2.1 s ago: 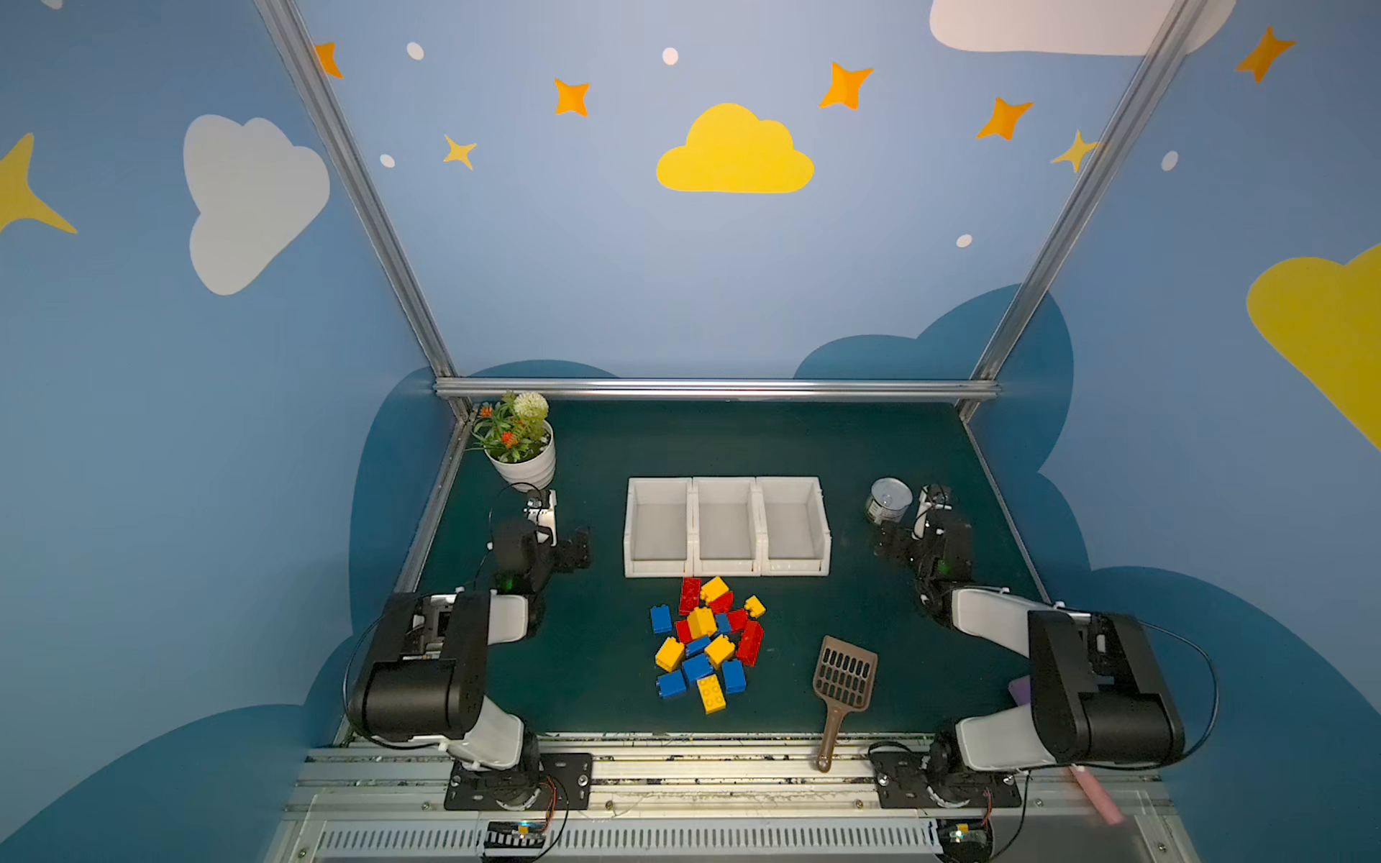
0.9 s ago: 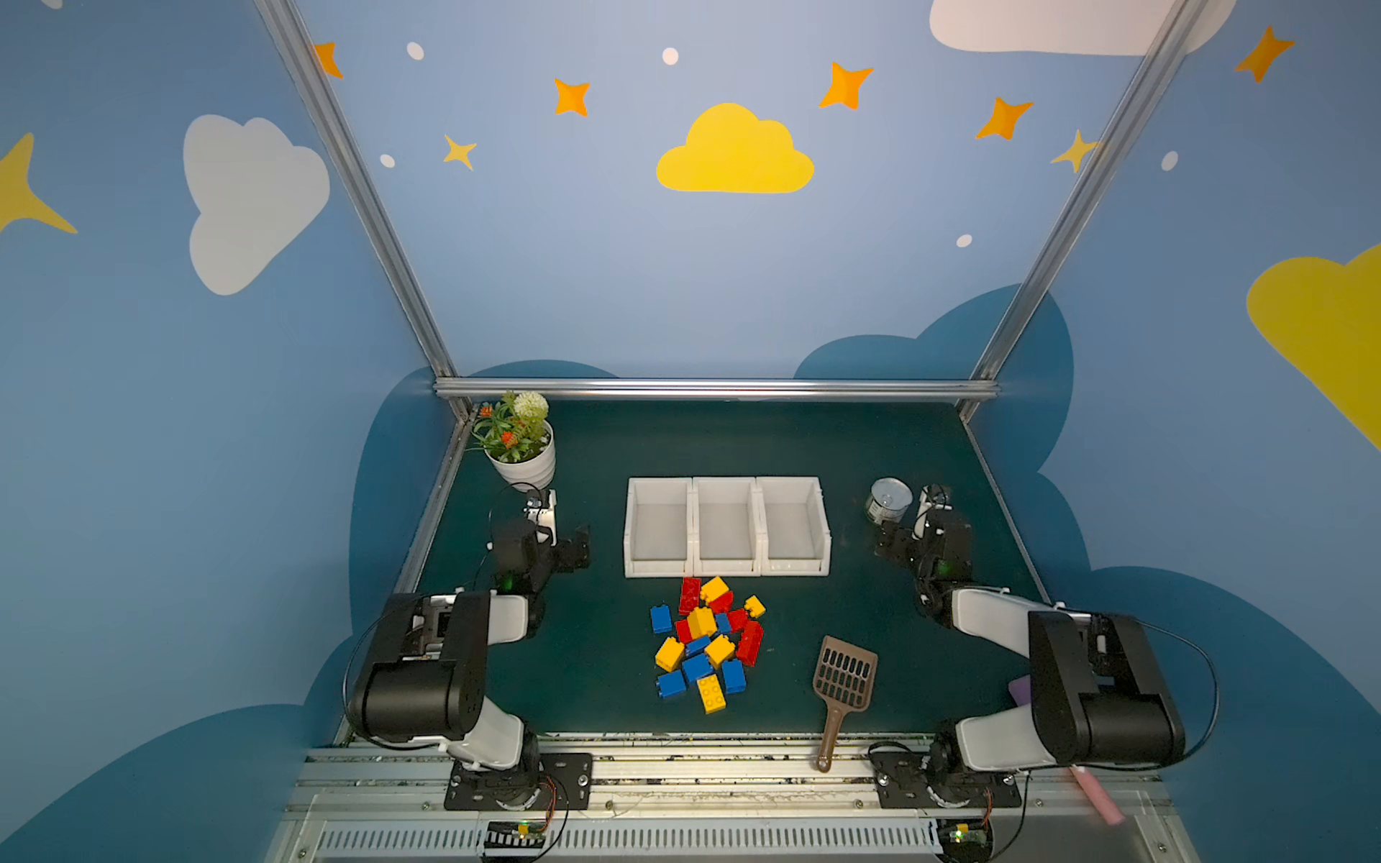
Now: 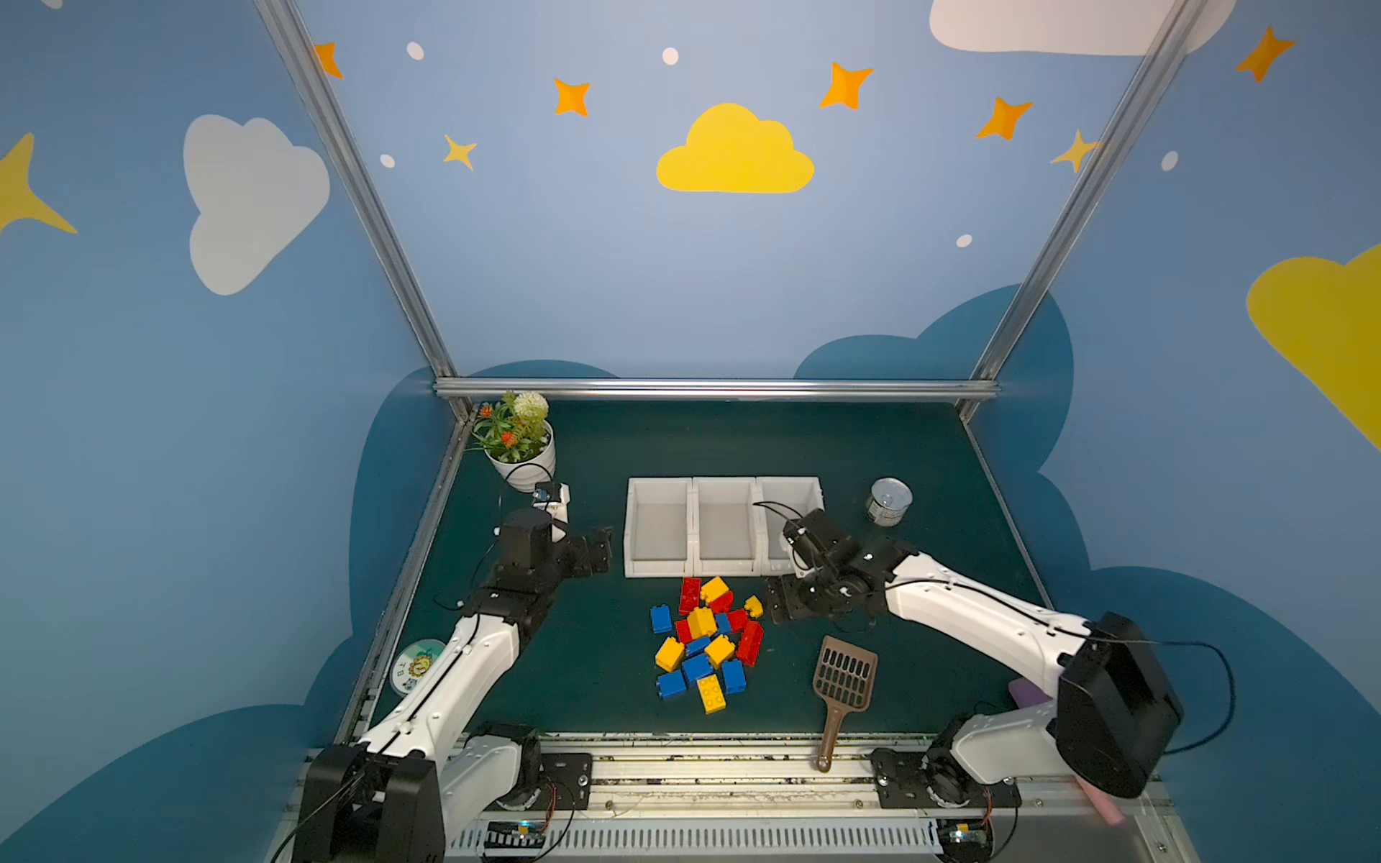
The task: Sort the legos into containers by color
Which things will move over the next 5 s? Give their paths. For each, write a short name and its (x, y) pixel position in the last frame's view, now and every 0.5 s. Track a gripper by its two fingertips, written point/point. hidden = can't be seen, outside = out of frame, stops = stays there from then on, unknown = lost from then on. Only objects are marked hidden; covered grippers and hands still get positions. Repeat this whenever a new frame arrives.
long red brick: (749, 643) (749, 643) (760, 648) (764, 652) (766, 653) (768, 651) (770, 649) (774, 643) (780, 624) (794, 550) (781, 537)
left gripper: (535, 488)/(565, 488) (539, 505)/(570, 503) (539, 508)/(570, 506) (539, 513)/(569, 510) stops
right gripper: (788, 559)/(811, 548) (738, 619)/(764, 611) (754, 630)/(782, 623) (756, 637)/(784, 631) (760, 641)/(785, 634) (763, 641)/(784, 634) (766, 641)/(783, 634) (767, 636)/(784, 631) (771, 618)/(788, 613) (785, 545)/(802, 541) (774, 527)/(791, 523)

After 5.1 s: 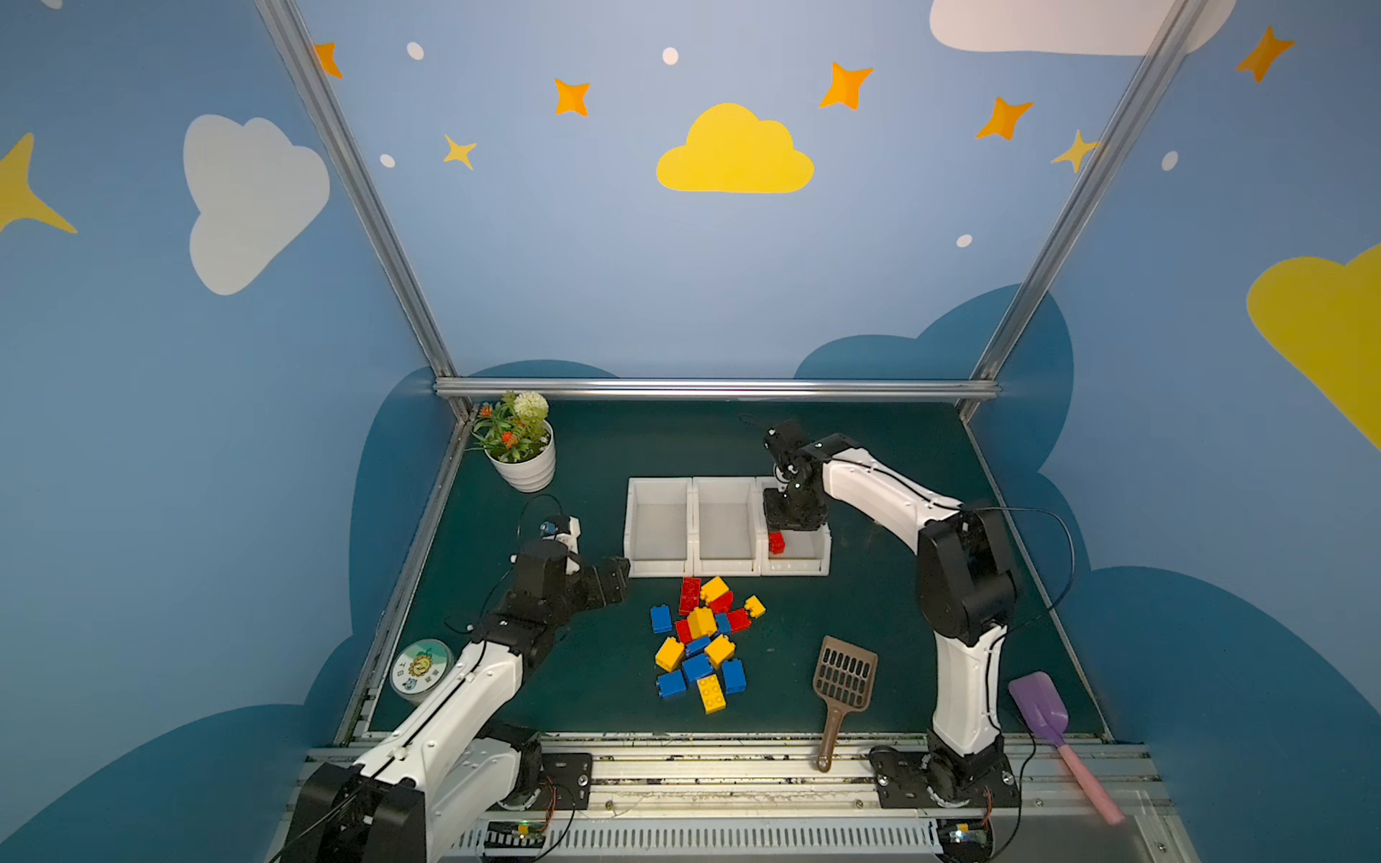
yellow brick: (701, 621) (702, 622) (704, 624) (706, 624) (708, 624) hidden hidden hidden (727, 535) (725, 544) (716, 546)
left gripper: (544, 522)/(576, 520) (608, 537)/(637, 542) (663, 578)/(690, 587) (677, 603)/(703, 611) (686, 613)/(714, 617) (689, 613)/(715, 619) (692, 614)/(716, 622) (697, 601)/(718, 611) (709, 533)/(727, 546) (714, 529)/(734, 539) (671, 542)/(697, 554)
right gripper: (770, 526)/(788, 522) (788, 520)/(816, 515) (801, 522)/(829, 515) (801, 526)/(829, 520) (801, 529)/(829, 522) stops

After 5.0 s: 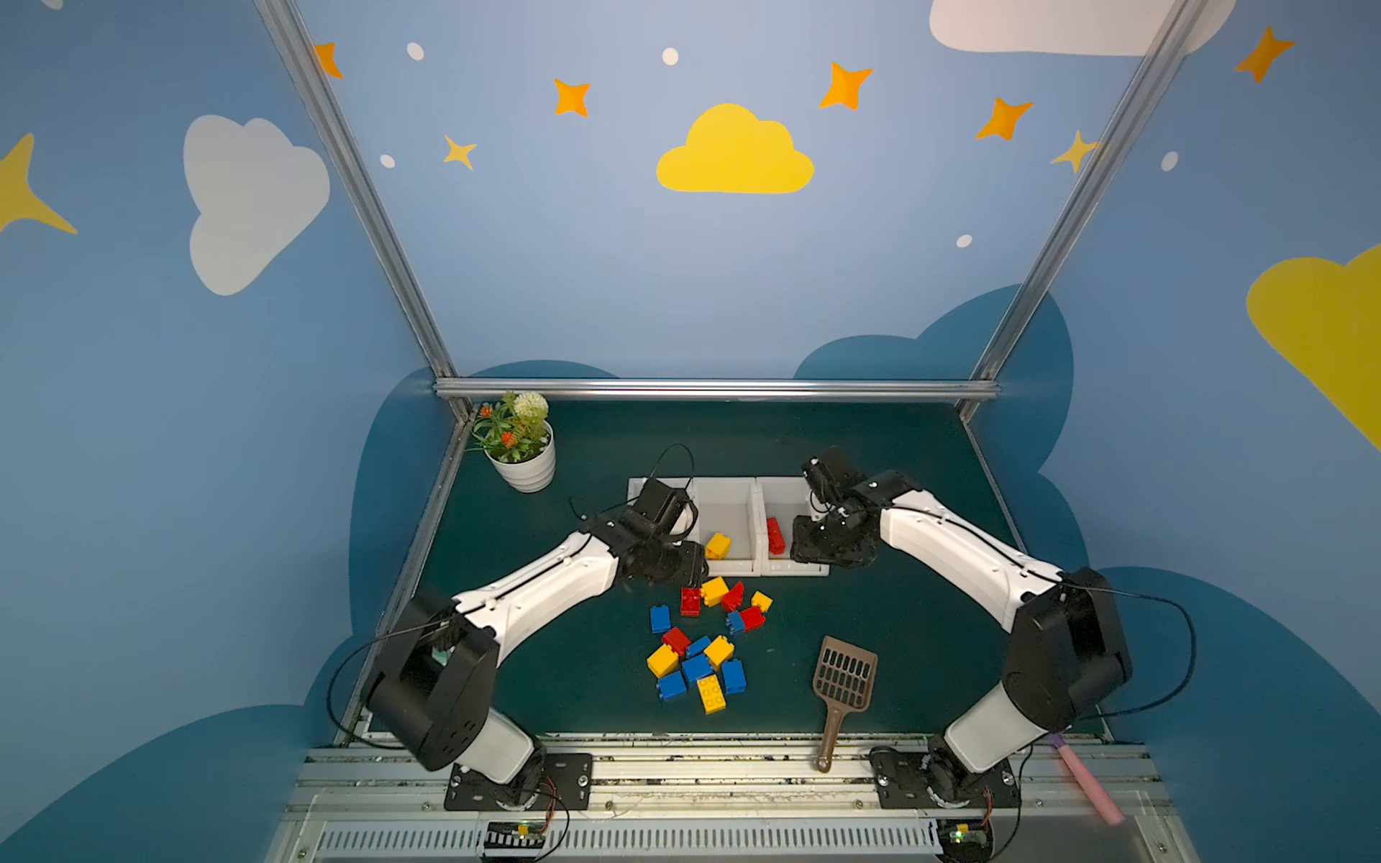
small blue brick: (736, 624) (736, 624) (732, 624) (735, 624) (736, 624) (737, 624) hidden (669, 550) hidden hidden hidden
left gripper: (671, 542)/(697, 554) (619, 554)/(645, 565) (595, 564)/(622, 572) (588, 565)/(616, 574) (587, 565)/(615, 574) (587, 565)/(615, 574) (569, 563)/(599, 568) (565, 564)/(595, 568) (597, 572)/(627, 577) (635, 580)/(664, 586) (672, 587)/(700, 596)
right gripper: (803, 537)/(831, 531) (751, 589)/(777, 580) (726, 614)/(752, 605) (723, 620)/(752, 612) (725, 621)/(749, 615) (729, 621)/(748, 617) (691, 563)/(709, 556) (661, 532)/(685, 523) (707, 529)/(733, 520) (767, 525)/(794, 515) (827, 521)/(855, 510)

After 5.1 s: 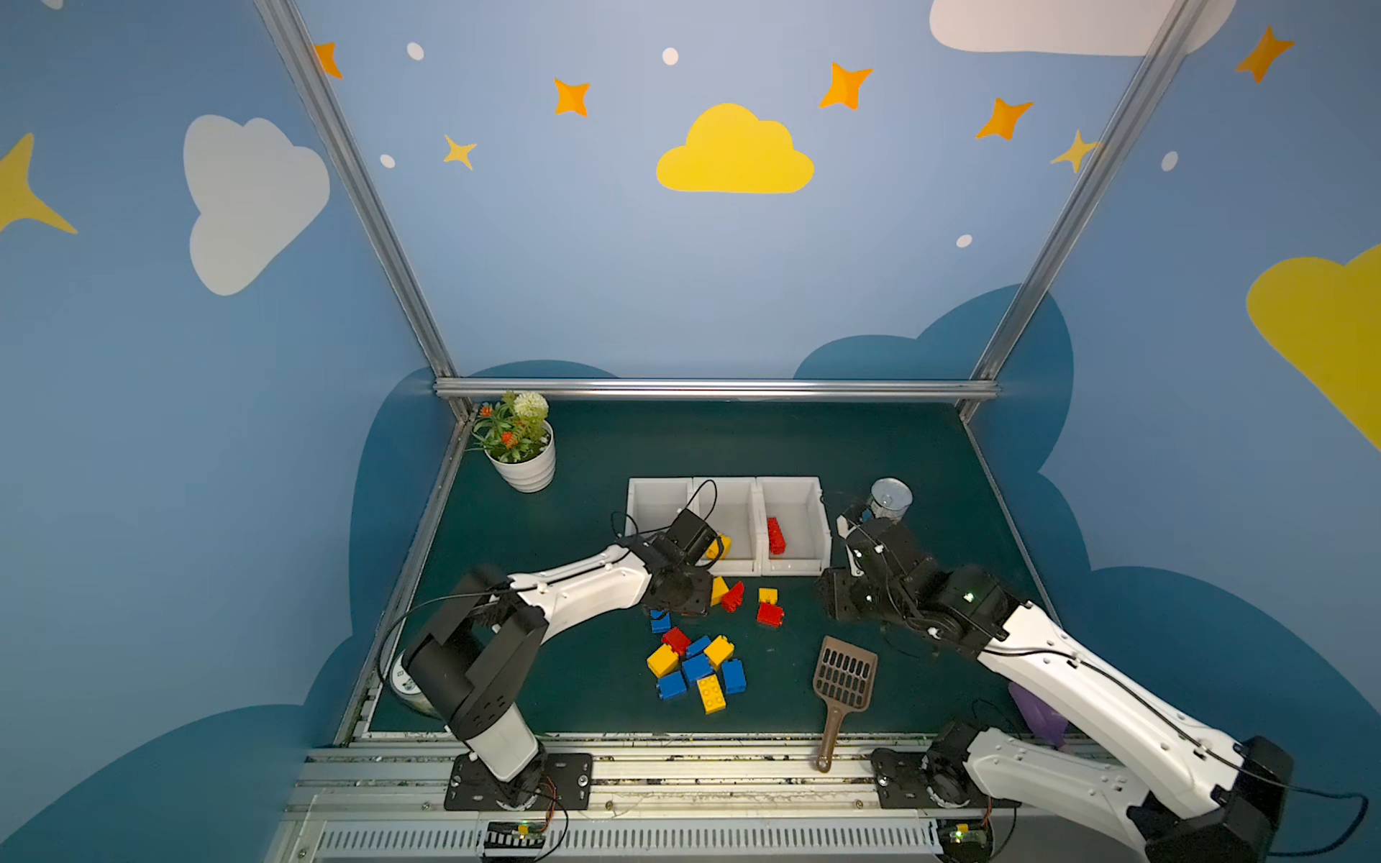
long red brick: hidden hidden hidden (738, 550) hidden (796, 539) (795, 538) hidden hidden hidden hidden
left gripper: (680, 589)/(708, 598) (682, 592)/(705, 600) (700, 573)/(719, 583) (749, 533)/(766, 544) (775, 514)/(794, 526) (750, 505)/(773, 521) (651, 499)/(678, 508) (592, 519)/(623, 520) (580, 530)/(613, 530) stops
right gripper: (839, 520)/(867, 509) (838, 519)/(866, 508) (842, 516)/(870, 505) (855, 513)/(883, 503) (859, 515)/(887, 504) (850, 519)/(878, 508) (801, 558)/(828, 547) (766, 602)/(793, 595) (760, 612)/(783, 607) (768, 594)/(787, 589) (789, 547)/(808, 541)

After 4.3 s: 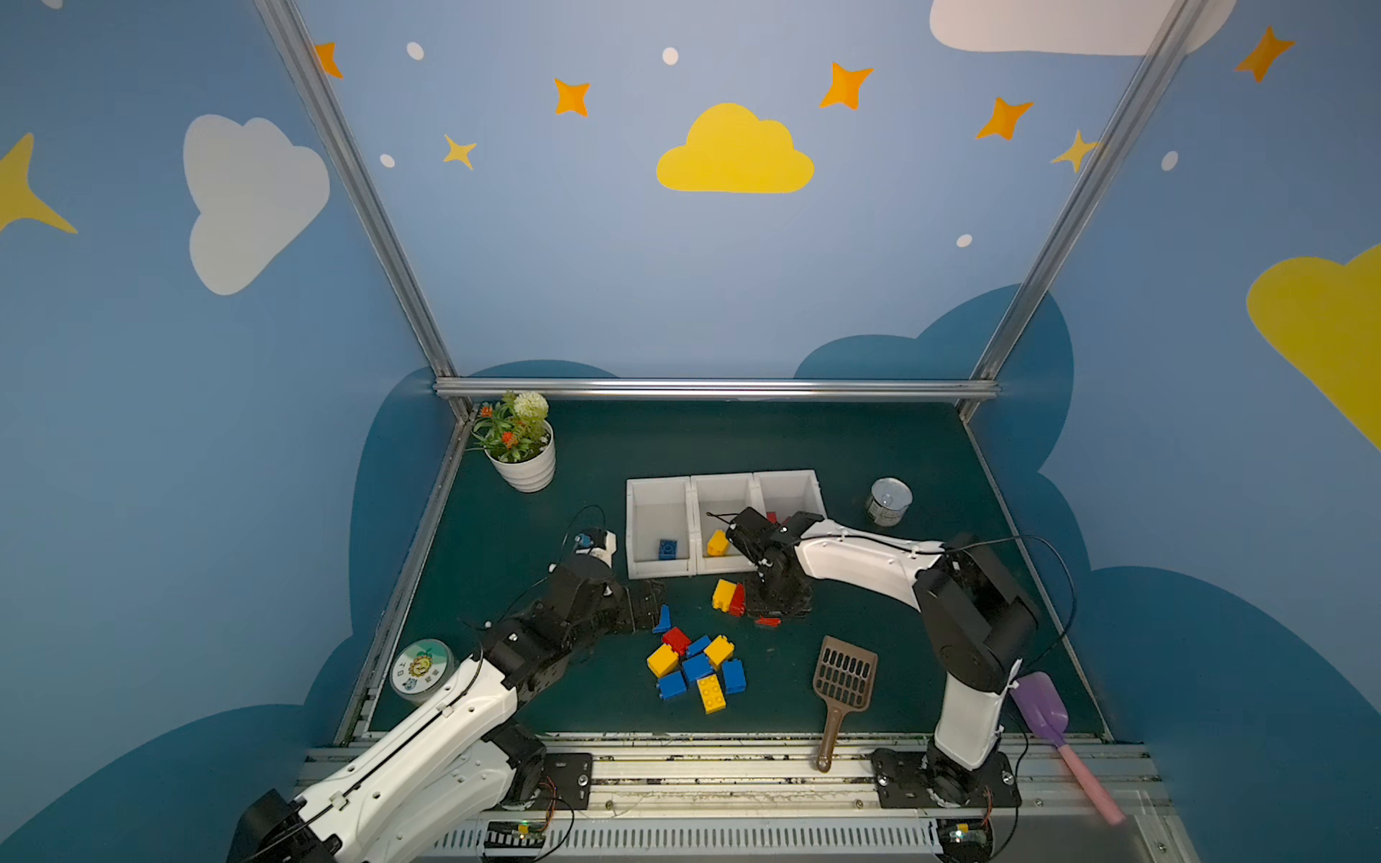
red brick: (768, 615) hidden hidden (785, 542) stops
left gripper: (578, 535)/(611, 535) (577, 535)/(609, 535) (580, 536)/(612, 537) (593, 539)/(624, 542) (630, 552)/(656, 562) (643, 624)/(667, 639) (645, 645)/(670, 659) (645, 654)/(669, 666) (646, 634)/(666, 644) (656, 551)/(676, 560) (684, 514)/(704, 524)
right gripper: (760, 613)/(779, 608) (780, 566)/(800, 561) (790, 533)/(811, 526) (777, 526)/(805, 520) (809, 518)/(837, 510) (822, 557)/(850, 548) stops

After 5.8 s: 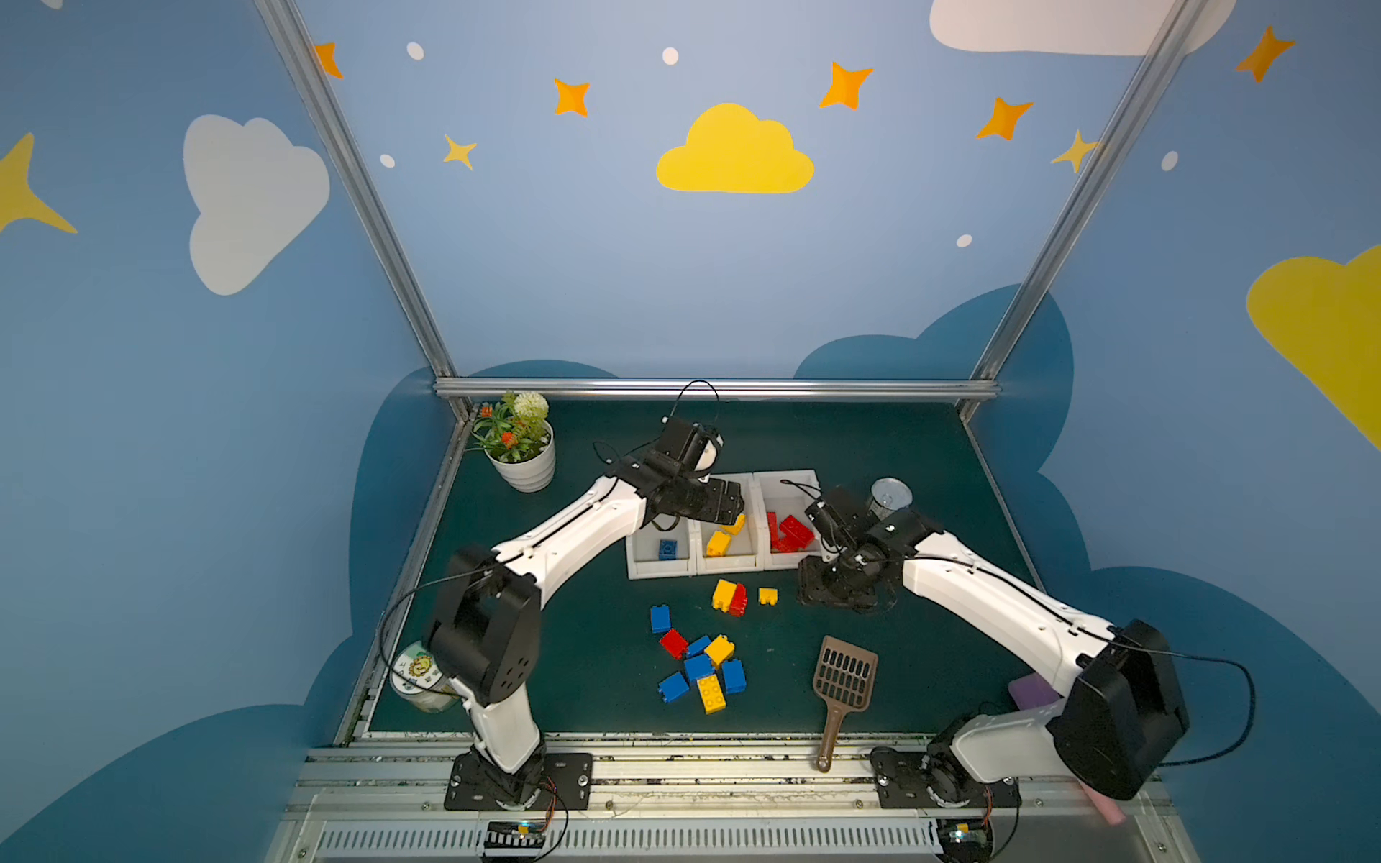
blue brick: (660, 619) (660, 619) (660, 619) (660, 619) (660, 618) (660, 615) (658, 554) (656, 546) stops
left gripper: (703, 488)/(727, 503) (630, 474)/(658, 480) (557, 496)/(590, 495) (507, 539)/(541, 533) (497, 557)/(531, 550) (498, 557)/(532, 550) (498, 557)/(533, 550) (503, 561)/(537, 557) (511, 559)/(546, 554) (594, 551)/(624, 556) (643, 546)/(671, 557)
right gripper: (811, 572)/(839, 563) (765, 578)/(792, 568) (704, 593)/(730, 582) (656, 604)/(682, 594) (646, 612)/(673, 604) (648, 611)/(670, 603) (647, 552)/(667, 544) (643, 524)/(669, 513) (643, 516)/(669, 505) (723, 536)/(749, 525) (770, 548)/(796, 537)

